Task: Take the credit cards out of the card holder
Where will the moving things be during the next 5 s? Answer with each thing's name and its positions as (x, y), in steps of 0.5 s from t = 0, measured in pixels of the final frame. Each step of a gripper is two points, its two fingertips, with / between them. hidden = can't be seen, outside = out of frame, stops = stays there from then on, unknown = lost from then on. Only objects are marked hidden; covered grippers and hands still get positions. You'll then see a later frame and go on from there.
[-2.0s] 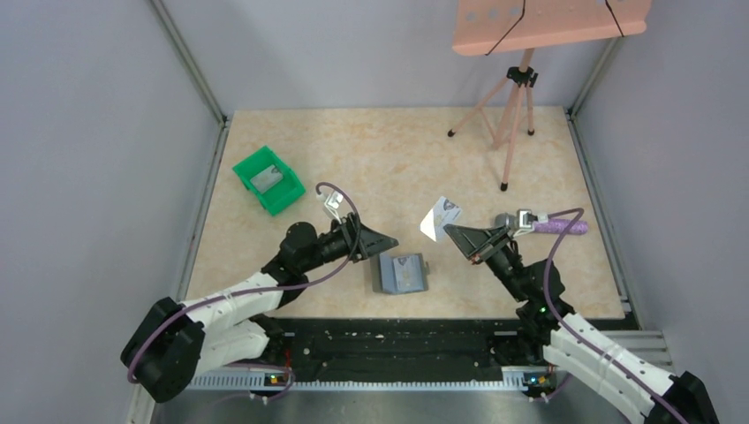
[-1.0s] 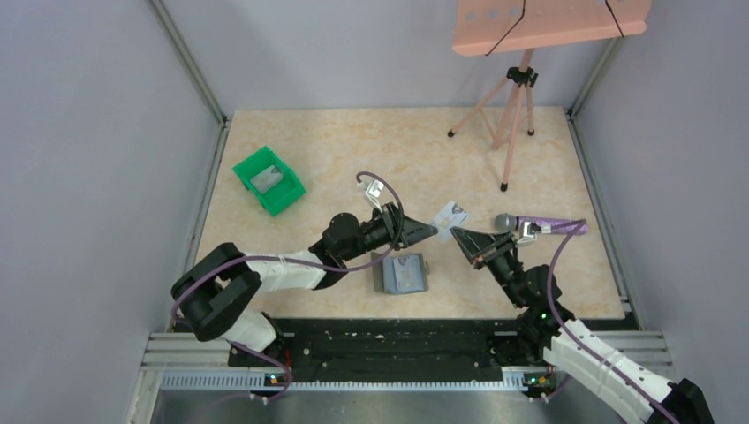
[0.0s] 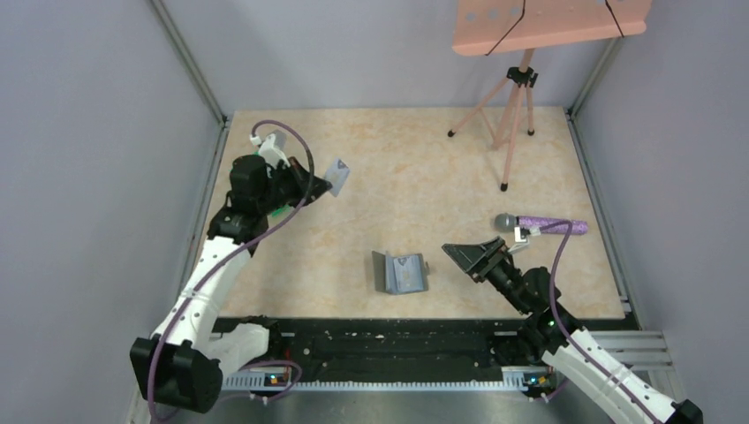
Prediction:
silver credit card 1: (336, 177) (285, 189) (269, 182) (267, 178) (266, 176) (265, 175) (264, 174) (263, 173) (263, 173) stops
robot's left gripper: (330, 185)/(330, 185) (282, 194)/(282, 194) (267, 197)/(267, 197) (259, 177)/(259, 177) (260, 172)/(260, 172) (261, 172)/(261, 172) (256, 172)/(259, 170) (252, 170)/(258, 166) (247, 166)/(255, 160) (247, 161)/(255, 155) (265, 177)/(273, 171)
robot's right gripper: (444, 245)/(450, 251) (439, 255)/(448, 260) (435, 263)/(447, 268) (432, 259)/(444, 264) (431, 255)/(445, 260) (431, 254)/(444, 260) (431, 253)/(444, 259) (431, 253)/(444, 259) (430, 252)/(443, 257) (431, 250)/(444, 255) (429, 259)/(438, 261)

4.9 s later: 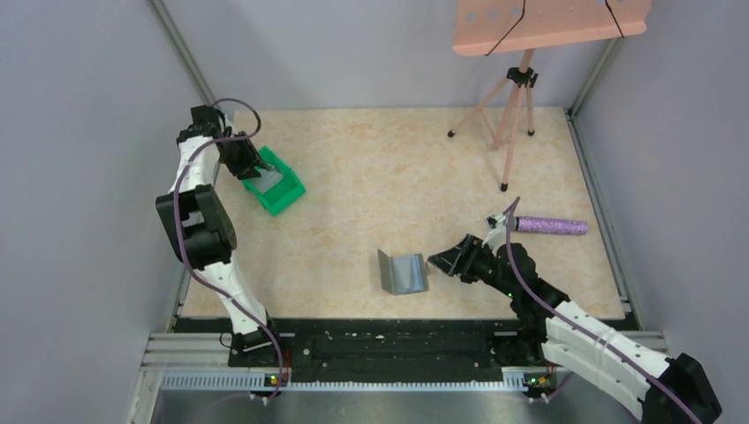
robot's left gripper: (261, 174)/(269, 167) (334, 212)/(344, 209) (378, 263)/(390, 263) (383, 271)/(387, 271) (380, 280)/(382, 280) (372, 273)/(382, 272) (366, 274)/(374, 272) (367, 272)/(369, 272) (384, 275)/(384, 275) stops
robot's right gripper: (430, 257)/(440, 261) (423, 268)/(432, 270) (412, 275)/(423, 277) (407, 272)/(421, 274) (397, 273)/(407, 275) (388, 276)/(397, 277) (393, 274)/(393, 274) (392, 275)/(394, 275) (396, 268)/(396, 268) (408, 273)/(414, 273) (413, 280)/(423, 280)

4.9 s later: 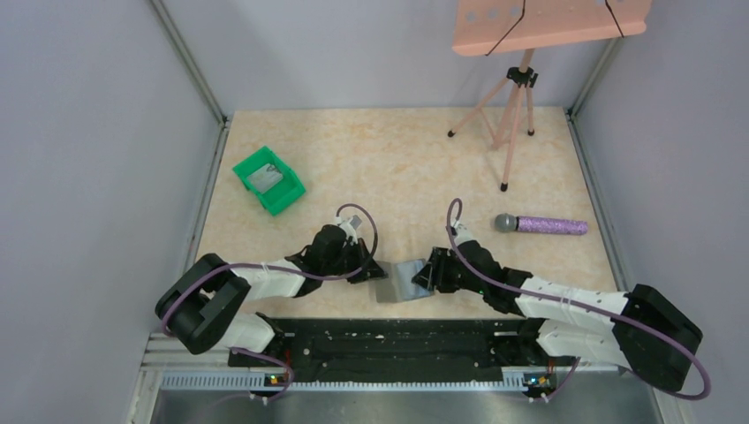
robot's left gripper: (387, 275)/(387, 275) (387, 275)/(387, 275) (387, 277)/(388, 277) (380, 278)/(388, 276) (374, 268)/(386, 264) (373, 261)/(376, 261) (385, 274)/(385, 274) (384, 280)/(384, 280) (395, 281)/(398, 280) stops
robot's right gripper: (413, 279)/(423, 280) (411, 282)/(420, 282) (403, 279)/(410, 279) (396, 280)/(403, 280) (379, 287)/(387, 285) (378, 288)/(385, 287) (383, 284)/(388, 282) (405, 283)/(407, 282) (413, 286)/(414, 286) (415, 281)/(418, 280) (415, 281)/(417, 281)

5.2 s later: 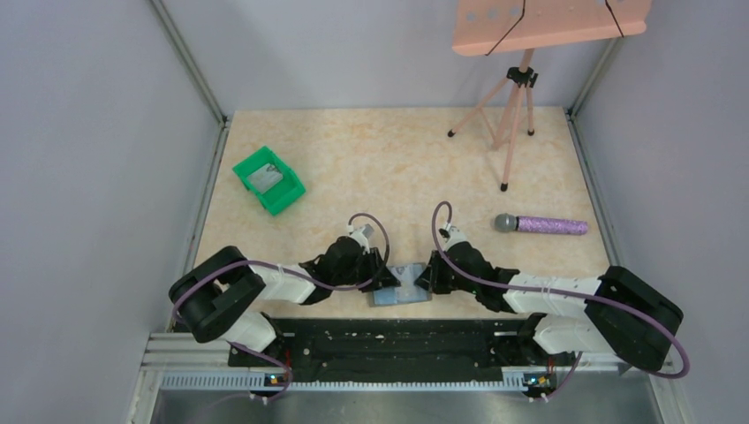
silver credit card 2: (408, 283) (407, 283) (403, 283) (395, 281) (389, 280) (386, 280) (386, 281) (386, 283) (381, 280) (379, 260) (384, 239)
robot's left gripper: (395, 285)/(400, 283) (398, 285)/(398, 285) (396, 284)/(396, 284) (388, 283)/(388, 283) (381, 282)/(381, 282) (380, 281)/(380, 281) (379, 284)/(379, 284) (380, 285)/(380, 285) (370, 276)/(372, 276) (358, 253)/(370, 252) (360, 243)/(370, 239)
robot's right gripper: (416, 282)/(416, 281) (417, 282)/(418, 282) (422, 280)/(423, 280) (425, 282)/(426, 282) (416, 275)/(418, 274) (404, 267)/(412, 262) (391, 275)/(397, 270) (389, 273)/(391, 271) (390, 269)/(390, 269) (393, 250)/(393, 250) (399, 234)/(399, 234)

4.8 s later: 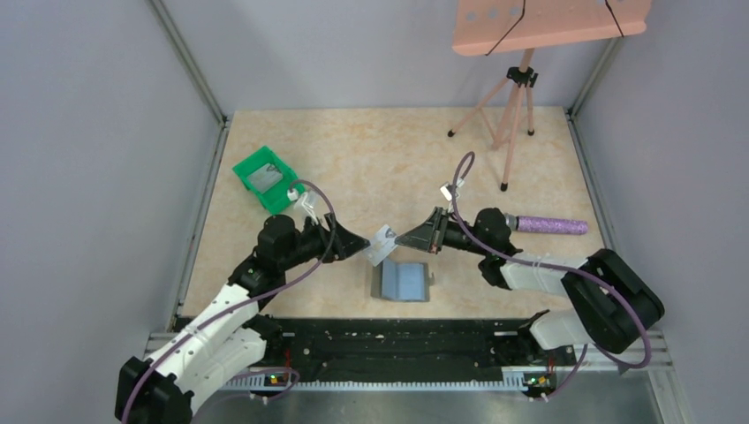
silver credit card 2: (382, 245) (385, 232) (371, 220) (357, 208) (314, 190) (276, 175) (266, 175) stops
robot's left gripper: (356, 244)/(369, 242) (366, 240)/(372, 236) (374, 238)/(374, 238) (350, 214)/(350, 214) (296, 188)/(296, 188) (270, 177)/(270, 177) (249, 174)/(249, 174) (248, 171)/(248, 171) stops
robot's right gripper: (396, 239)/(396, 239) (402, 230)/(402, 230) (402, 232)/(402, 232) (400, 234)/(403, 238) (404, 246)/(414, 245) (404, 254)/(414, 251) stops

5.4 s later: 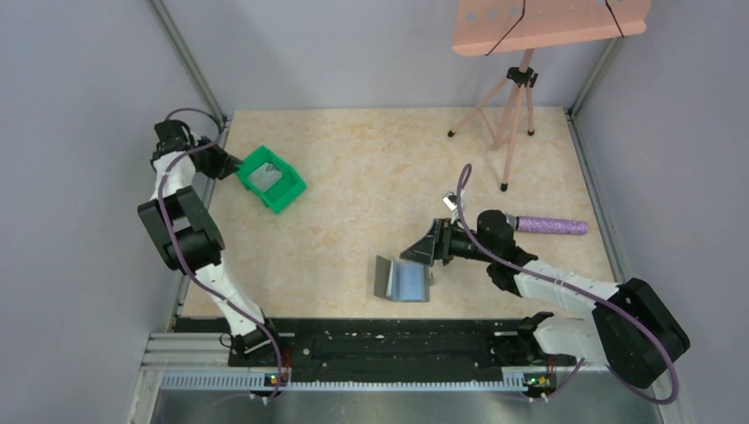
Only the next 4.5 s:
grey card holder with blue sleeves: (401, 280) (401, 280) (401, 280) (401, 281) (401, 281) (396, 283) (391, 283) (389, 283) (379, 285) (374, 287)
robot's left gripper: (238, 167)/(241, 161) (274, 173)/(280, 167) (353, 206)/(360, 204) (377, 245)/(383, 244) (378, 267)/(386, 267) (379, 278)/(382, 277) (380, 281)/(383, 280) (368, 269)/(376, 268) (361, 278)/(364, 277) (366, 286)/(366, 286)
robot's right gripper: (401, 254)/(411, 251) (408, 257)/(420, 256) (414, 276)/(420, 277) (398, 284)/(406, 283) (405, 276)/(421, 277) (402, 278)/(417, 279) (393, 275)/(406, 277) (390, 275)/(401, 277) (385, 278)/(397, 280) (372, 278)/(383, 278)

